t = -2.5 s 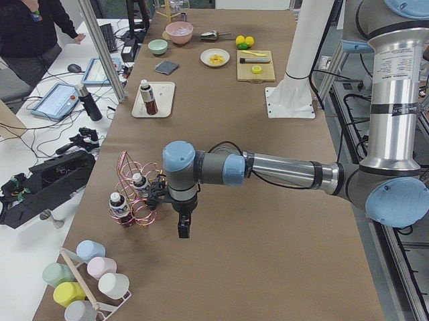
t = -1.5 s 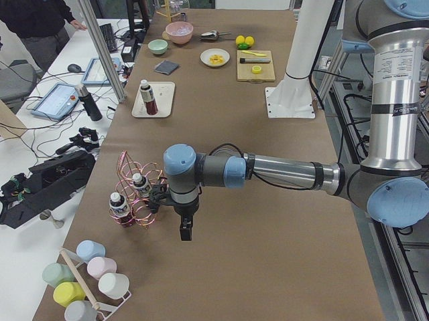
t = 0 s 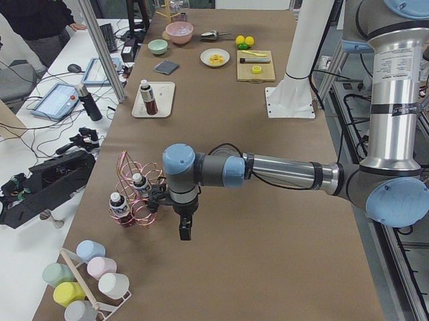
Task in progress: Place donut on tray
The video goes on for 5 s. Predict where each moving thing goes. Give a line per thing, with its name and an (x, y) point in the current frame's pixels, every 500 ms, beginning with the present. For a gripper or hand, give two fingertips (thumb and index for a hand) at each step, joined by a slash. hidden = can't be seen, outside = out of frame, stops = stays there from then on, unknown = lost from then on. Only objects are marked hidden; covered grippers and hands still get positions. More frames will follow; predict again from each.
right gripper: outside outside outside outside outside outside (206, 18)/(207, 14) (206, 32)/(208, 27) (208, 42)/(209, 38) (210, 47)/(210, 43) (211, 51)/(211, 48)
hand on the right: (76, 31)/(86, 29) (75, 31)/(85, 29) (74, 31)/(85, 29) (75, 31)/(86, 29) (70, 26)/(76, 29) outside outside outside outside outside outside

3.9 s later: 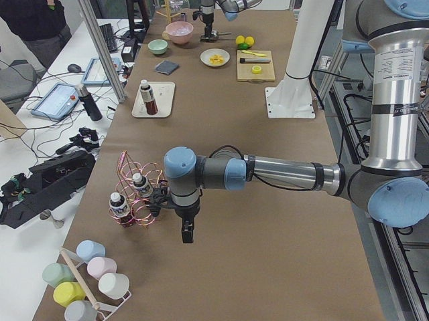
white plate with yellow donut: (215, 58) (215, 58) (215, 58) (214, 58) (212, 59) (204, 61) (191, 62) (178, 63) (170, 71) (162, 79) (157, 86)
right gripper: (208, 41)/(209, 36) (209, 45)/(210, 41) (211, 50)/(211, 47) (212, 53)/(212, 50) (212, 53)/(212, 50) (206, 53)/(206, 51) (194, 54)/(194, 51) (183, 55)/(183, 53) (175, 63)/(176, 60) (168, 70)/(169, 67) (163, 75)/(165, 71)

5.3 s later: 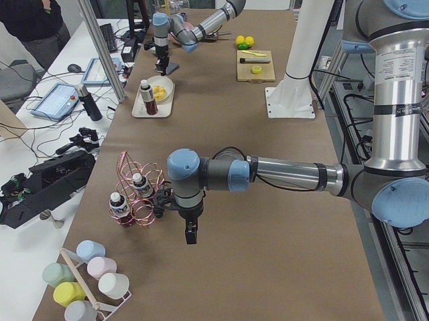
left gripper: (192, 244)/(192, 240) (192, 245)/(192, 240) (193, 246)/(193, 242) (198, 248)/(198, 244) (202, 250)/(202, 246) (203, 249)/(203, 245) (204, 248)/(204, 244) (204, 247)/(204, 243) (203, 244)/(203, 240) stops
right gripper: (162, 76)/(166, 71) (160, 72)/(166, 68) (164, 64)/(171, 60) (178, 50)/(184, 46) (192, 35)/(196, 31) outside outside outside outside outside outside
hand on the right: outside outside outside outside (53, 5)/(56, 6) outside outside outside outside (20, 14)/(15, 9) outside
hand on the left: (49, 4)/(48, 9) (50, 5)/(49, 11) (51, 5)/(49, 12) (51, 6)/(50, 13) (52, 6)/(51, 13) (51, 5)/(49, 13) (48, 4)/(46, 11) (44, 4)/(42, 10) (29, 7)/(33, 14) (14, 11)/(23, 19) (5, 13)/(9, 22)

